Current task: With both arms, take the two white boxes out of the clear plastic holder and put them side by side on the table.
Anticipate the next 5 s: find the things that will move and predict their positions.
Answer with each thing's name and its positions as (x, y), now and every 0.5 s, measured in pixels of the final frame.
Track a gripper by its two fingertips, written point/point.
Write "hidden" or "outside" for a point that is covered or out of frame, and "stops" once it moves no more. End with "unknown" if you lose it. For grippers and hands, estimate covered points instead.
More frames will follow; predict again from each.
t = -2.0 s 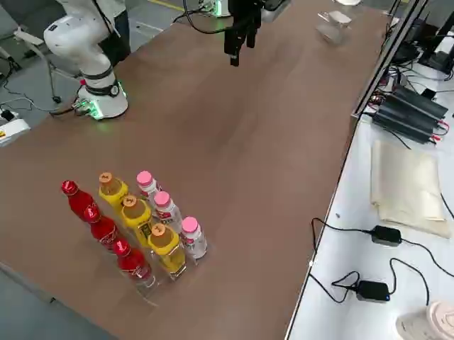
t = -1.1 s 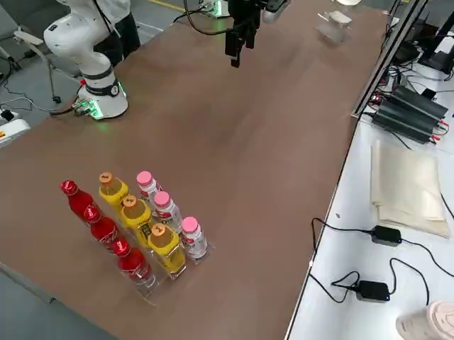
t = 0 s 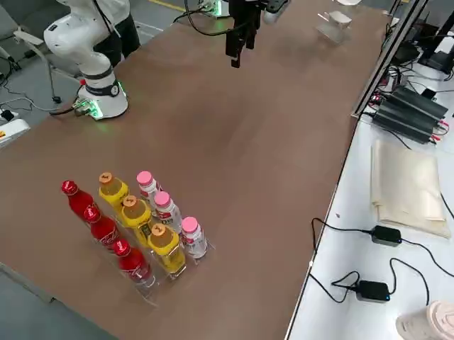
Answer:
white box: (348, 1) (348, 1) (348, 1) (348, 1) (346, 2) (339, 8) (316, 17) (289, 32) (267, 47) (256, 60) (249, 68)
robot's left gripper: outside (331, 0)/outside (332, 3)/outside (334, 2)/outside outside (331, 2)/(332, 2) (306, 13)/(306, 12) (276, 28)/(276, 28) (250, 47)/(250, 47) (242, 57)/(242, 57) (241, 64)/(243, 61)
robot's right gripper: (237, 66)/(250, 49) (237, 66)/(250, 49) (239, 67)/(252, 50) (250, 95)/(260, 78) (257, 83)/(260, 67) (266, 71)/(259, 57) (265, 73)/(252, 64) (257, 80)/(245, 70) (259, 89)/(247, 80) (259, 91)/(248, 82) (260, 93)/(249, 84)

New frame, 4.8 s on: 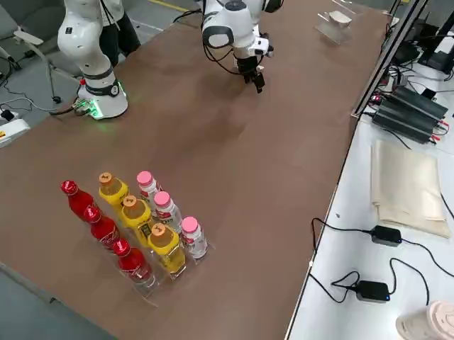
white box: (250, 67) (248, 68) (248, 69) (248, 69) (248, 69) (248, 69) (248, 69) (248, 69) (250, 69) (253, 69) (260, 69)
white box: (340, 19) (340, 19) (340, 19) (340, 19) (340, 19) (340, 19) (340, 19) (340, 19) (339, 21) (333, 24) (313, 27)
robot's left gripper: (240, 63)/(241, 62) (251, 59)/(255, 53) (281, 35)/(285, 26) (307, 19)/(312, 11) (313, 14)/(321, 7) (319, 16)/(329, 9) (323, 21)/(333, 14) (328, 17)/(330, 16) (331, 16)/(332, 16) (323, 24)/(323, 23) (306, 29)/(306, 29)
robot's right gripper: (260, 92)/(249, 83) (260, 94)/(249, 85) (255, 91)/(250, 78) (244, 78)/(247, 63) (235, 76)/(242, 62) (230, 78)/(239, 66) (236, 75)/(245, 63) (239, 77)/(246, 68) (241, 75)/(244, 72) (245, 75)/(245, 75) (254, 68)/(255, 68)

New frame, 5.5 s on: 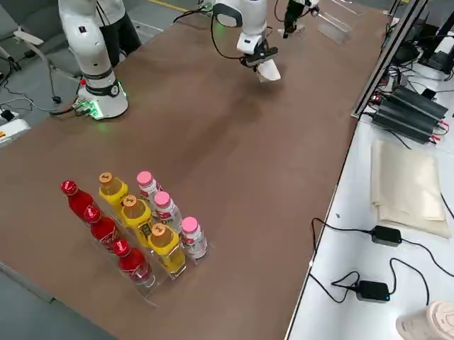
white box: (267, 69) (275, 84) (283, 95) (290, 104) (296, 112) (295, 113) (294, 115) (293, 116) (293, 118) stops
white box: (292, 30) (276, 38) (266, 48) (261, 61) (256, 72) stops
robot's left gripper: (284, 36)/(284, 35) (269, 42)/(269, 41) (253, 52)/(253, 51) (248, 63)/(248, 63) (250, 71)/(252, 68) (265, 57)/(269, 49) (306, 25)/(305, 18) outside outside outside outside
robot's right gripper: (255, 71)/(256, 70) (259, 82)/(259, 82) (270, 98)/(271, 98) (281, 107)/(282, 108) (286, 109)/(286, 109) (285, 110)/(285, 111) (284, 112)/(284, 113) (284, 114)/(284, 114) (283, 115)/(284, 115) (281, 115)/(285, 116) (278, 112)/(290, 114)

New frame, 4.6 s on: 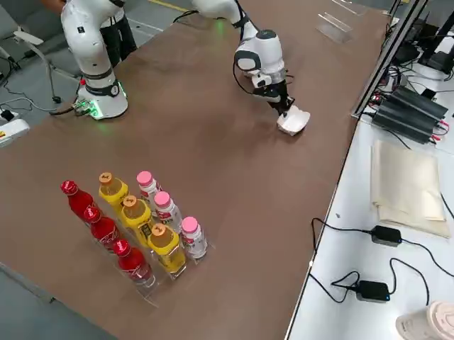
robot's right gripper: (281, 115)/(286, 116) (277, 112)/(290, 114) (268, 108)/(282, 111) (270, 105)/(285, 108) (276, 93)/(296, 93) (275, 85)/(292, 76) (270, 78)/(282, 67) (263, 79)/(272, 67) (260, 83)/(267, 71) (255, 81)/(261, 70) (247, 83)/(253, 72)

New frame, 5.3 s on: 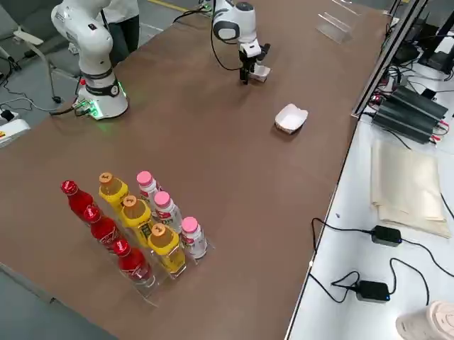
white box: (256, 72) (256, 72) (256, 72) (258, 72) (260, 72) (263, 72) (270, 73) (268, 96) (265, 123) (270, 130) (271, 132)
robot's right gripper: (246, 84)/(252, 73) (246, 83)/(252, 72) (248, 82)/(253, 73) (250, 79)/(253, 74) (252, 76)/(252, 75) (257, 68)/(258, 68) (261, 66)/(261, 66) (261, 88)/(261, 88) (257, 117)/(258, 117) (263, 124)/(264, 124) (262, 131)/(263, 131)

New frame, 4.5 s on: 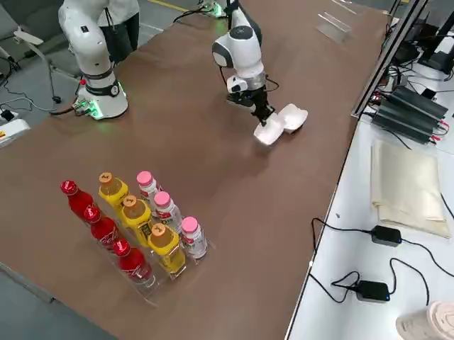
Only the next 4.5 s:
white box: (270, 130) (271, 132) (272, 135) (272, 137) stops
robot's right gripper: (263, 124)/(264, 124) (262, 131)/(263, 131) (266, 129)/(266, 129) (265, 133)/(266, 133) (265, 133)/(266, 134) (264, 133)/(267, 134) (262, 132)/(268, 134) (257, 128)/(266, 132) (256, 121)/(266, 125) (257, 100)/(280, 103)

